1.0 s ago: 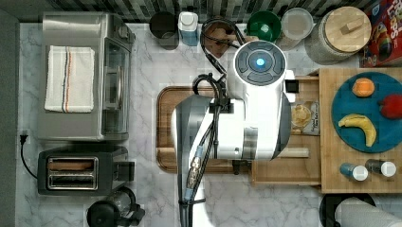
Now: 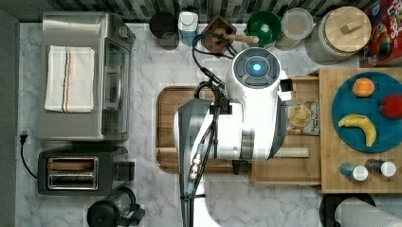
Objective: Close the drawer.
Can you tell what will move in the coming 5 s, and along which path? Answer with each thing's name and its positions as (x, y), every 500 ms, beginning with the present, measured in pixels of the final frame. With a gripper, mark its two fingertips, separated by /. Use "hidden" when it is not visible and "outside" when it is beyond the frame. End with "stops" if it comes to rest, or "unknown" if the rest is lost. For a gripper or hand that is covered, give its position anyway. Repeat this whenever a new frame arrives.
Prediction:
wooden drawer with black handle: (285, 130) (285, 130) (285, 130) (285, 130) (285, 130) (285, 130) (286, 130) (294, 130) (303, 130) (324, 130) (347, 130)
gripper: (251, 115)/(232, 103) (242, 121)/(212, 114) (214, 109)/(194, 107) (202, 103)/(197, 103) (210, 111)/(205, 111) (221, 132)/(216, 133) (234, 135)/(229, 135) (239, 130)/(235, 131) (252, 121)/(248, 122) (274, 122)/(269, 122) (298, 120)/(293, 121)

